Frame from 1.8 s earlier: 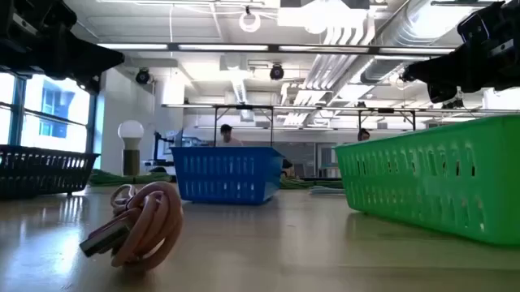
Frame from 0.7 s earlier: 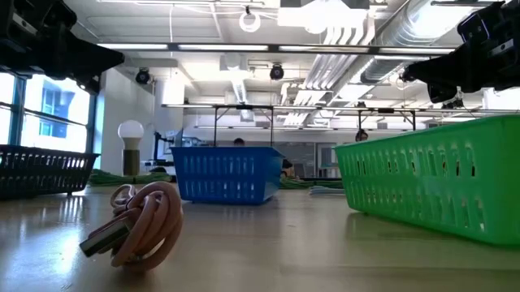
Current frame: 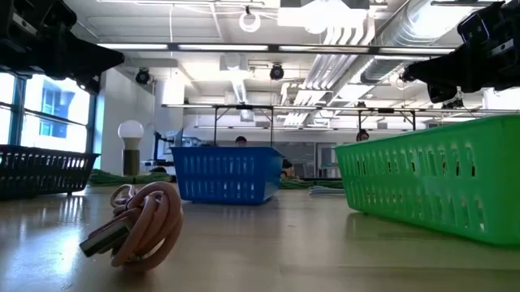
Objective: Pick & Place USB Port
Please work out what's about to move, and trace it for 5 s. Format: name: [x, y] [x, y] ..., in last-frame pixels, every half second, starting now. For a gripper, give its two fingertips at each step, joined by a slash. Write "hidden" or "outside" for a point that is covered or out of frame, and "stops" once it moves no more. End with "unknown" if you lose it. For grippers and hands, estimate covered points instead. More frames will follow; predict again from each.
robot's left gripper: [122, 61]/[122, 61] [122, 61]/[122, 61] [125, 59]/[125, 59] [130, 46]/[126, 40] [132, 44]/[124, 33] [133, 52]/[126, 42] [132, 48]/[122, 38] [132, 49]/[124, 41] [132, 51]/[123, 45] [132, 57]/[125, 51] [132, 57]/[125, 49]
robot's right gripper: [408, 70]/[408, 70] [408, 70]/[408, 70] [411, 45]/[411, 46] [413, 5]/[408, 13] [384, 20]/[384, 20] [398, 33]/[395, 32] [394, 99]/[388, 98] [401, 153]/[392, 151] [395, 179]/[386, 177] [390, 192]/[384, 190] [381, 174]/[380, 174]

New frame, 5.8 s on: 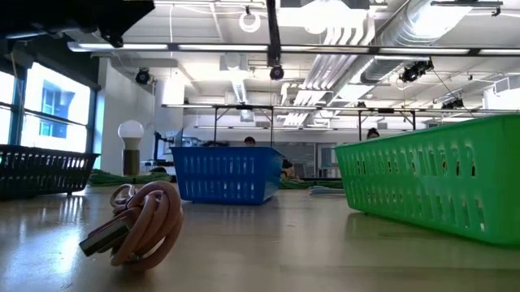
dark purple USB cable: [272, 23] [260, 12] [259, 8] [260, 14] [247, 30] [191, 50] [103, 78] [54, 108] [40, 124] [39, 136] [47, 149]
robot's left gripper: outside outside outside outside [259, 18]/[259, 18] [195, 45]/[195, 45] [112, 78]/[113, 78] [50, 111]/[51, 111] [10, 128]/[11, 128] [2, 131]/[13, 131] [1, 128]/[13, 128]

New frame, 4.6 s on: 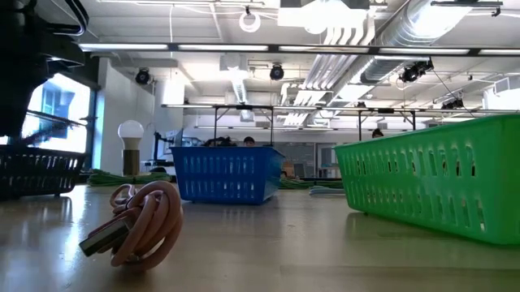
dark purple USB cable: [39, 138] [49, 151] [54, 157] stops
robot's left gripper: [1, 131]/[14, 131] [7, 120]/[15, 118] outside outside outside outside outside outside outside outside outside

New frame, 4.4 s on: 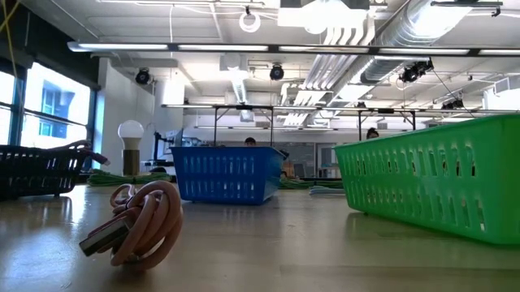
light grey USB cable: hidden hidden hidden [240, 92] [235, 122] [231, 151] [224, 174] [224, 180] stops
robot's left gripper: outside outside outside [244, 86]/[244, 86] [234, 117]/[234, 117] [227, 148]/[227, 148] [224, 161]/[233, 160] [238, 100]/[252, 98] [191, 24]/[195, 18] [185, 2]/outside outside
robot's right gripper: outside outside outside outside outside outside outside outside outside outside/[332, 5] [316, 93]/[313, 95]

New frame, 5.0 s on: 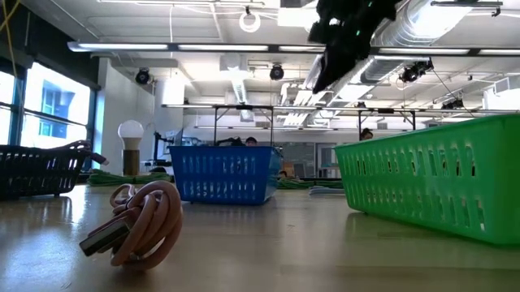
green USB cable: [314, 184] [314, 184] [314, 184] [314, 184] [314, 178] [317, 128] [360, 36] [384, 42] [391, 100] [406, 152] [406, 157]
green plastic basket: [439, 178] [439, 178] [439, 178] [439, 178] [439, 178] [439, 178] [439, 178] [439, 178] [443, 179] [449, 179] [449, 179]
robot's left gripper: outside outside outside outside outside outside outside outside outside outside [188, 0]/outside
robot's right gripper: [316, 93]/[313, 95] [317, 148]/[315, 148] [321, 171]/[318, 170] [323, 186]/[320, 185] [320, 186]/[320, 186] [319, 137]/[319, 137] [350, 20]/[350, 21] [377, 32]/[377, 33] [394, 123]/[395, 123] [424, 158]/[439, 166] [391, 85]/[408, 101]

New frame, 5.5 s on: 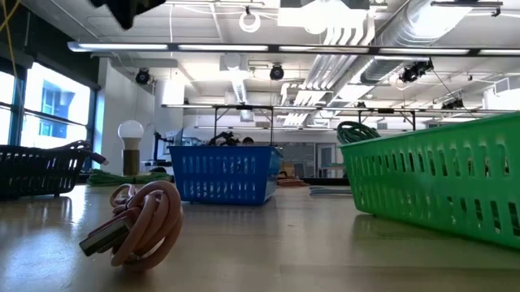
pink USB cable: [138, 225] [138, 225] [138, 225] [138, 225] [138, 225] [150, 222] [181, 215] hidden hidden hidden hidden
robot's left gripper: [128, 32]/[102, 12] [156, 31]/[88, 33] [171, 87]/[112, 90] [159, 141]/[91, 146] [149, 182]/[74, 192] [181, 212]/[121, 224] [138, 231]/[131, 232] [252, 29]/[250, 29] outside outside outside

